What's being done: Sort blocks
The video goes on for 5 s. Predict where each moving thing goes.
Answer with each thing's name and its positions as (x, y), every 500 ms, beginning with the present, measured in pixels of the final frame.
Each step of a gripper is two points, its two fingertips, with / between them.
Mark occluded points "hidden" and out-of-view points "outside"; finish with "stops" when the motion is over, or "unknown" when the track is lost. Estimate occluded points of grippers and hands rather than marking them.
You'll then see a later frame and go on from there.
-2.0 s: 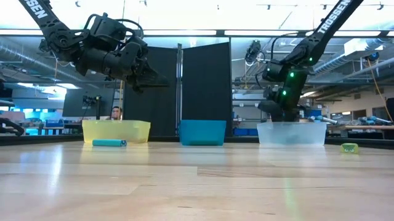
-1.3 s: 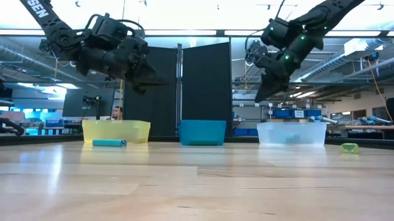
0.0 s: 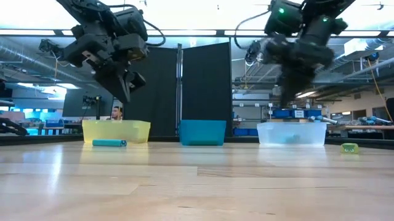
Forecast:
yellow-green block: (350, 148) (350, 148) (344, 147) (322, 137) (251, 102) (210, 107) hidden hidden hidden hidden hidden
robot's left gripper: (126, 103)/(125, 103) (140, 97)/(140, 97) (140, 100)/(140, 100) (151, 109)/(151, 109) (162, 98)/(162, 98) (162, 97)/(162, 97) (162, 96)/(162, 96) (162, 97)/(162, 97) (161, 94)/(161, 93) (153, 71)/(153, 70) (131, 63)/(131, 63)
robot's right gripper: (278, 107)/(277, 108) (360, 132)/(337, 132) (365, 152)/(339, 151) (339, 144)/(327, 144) (241, 89)/(238, 88) (205, 102)/(204, 102) (206, 129)/(205, 128) (203, 131)/(203, 130) (196, 117)/(196, 116) (174, 105)/(174, 105) (191, 91)/(191, 91)

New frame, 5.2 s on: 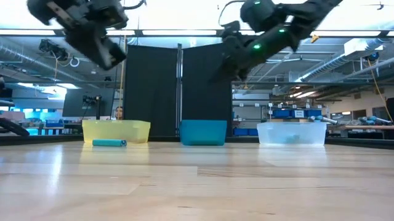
purple block: hidden hidden hidden hidden hidden hidden hidden (25, 139) (80, 120) (134, 104) hidden
robot's left gripper: (107, 68)/(106, 68) (36, 67)/(35, 67) outside outside outside outside outside (16, 138)/outside (102, 108)/(98, 109) (131, 107)/(134, 107) (113, 124)/(117, 124)
robot's right gripper: (206, 83)/(206, 83) (222, 82)/(222, 82) stops

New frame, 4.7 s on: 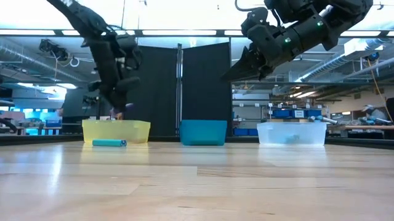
robot's left gripper: (120, 110)/(124, 110) (115, 130)/(119, 130) (124, 124)/(130, 125) (141, 106)/(143, 106) (137, 107)/(136, 106) (123, 112)/(118, 110) (114, 137)/(106, 137) (112, 146)/(101, 149) (113, 136)/(104, 140) (110, 143)/(101, 145) (105, 148)/(100, 149)
robot's right gripper: (222, 80)/(222, 80) (222, 80)/(222, 80) (222, 80)/(222, 80) (222, 81)/(222, 82) (215, 99)/(215, 99) (213, 94)/(213, 95) stops

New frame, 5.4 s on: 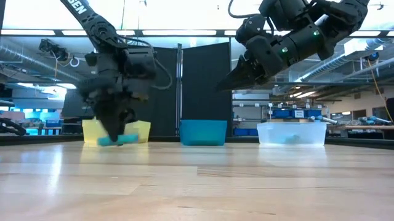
teal block: (118, 140) (167, 99) (195, 65) (202, 47) (204, 45) (217, 44) (250, 64) (285, 114) (292, 131) (291, 138) (290, 139)
robot's left gripper: (116, 144)/(113, 142) (179, 108)/(177, 103) (193, 70)/(192, 65) (205, 46)/(204, 42) (207, 46)/(207, 42) (207, 58)/(207, 50) (204, 66)/(205, 59) (205, 65)/(205, 57) (205, 65)/(205, 57) (205, 64)/(205, 54) (204, 58)/(204, 53)
robot's right gripper: (216, 89)/(216, 89) (209, 75)/(211, 78) (201, 44)/(204, 54) (200, 27)/(203, 40) (201, 26)/(202, 33) (207, 8)/(208, 15) (252, 65)/(256, 67) (281, 111)/(286, 110) (286, 129)/(292, 128) (274, 112)/(283, 111) (248, 92)/(248, 92)

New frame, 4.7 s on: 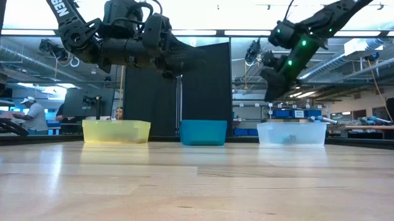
robot's left gripper: (205, 63)/(205, 54) (202, 59)/(202, 58) (189, 54)/(189, 53) (163, 49)/(162, 48) (142, 49)/(142, 49) (126, 50)/(125, 50) (114, 49)/(113, 49) (108, 62)/(108, 62) (108, 65)/(108, 65) (109, 66)/(108, 66) (109, 56)/(109, 56)
robot's right gripper: (266, 102)/(270, 102) (242, 91)/(242, 91) (243, 75)/(243, 76) (269, 67)/(269, 68) (287, 67)/(287, 67) (294, 64)/(294, 64) (306, 59)/(306, 59) (301, 67)/(301, 67) (301, 66)/(301, 67) (299, 70)/(300, 71) (299, 71)/(300, 71)

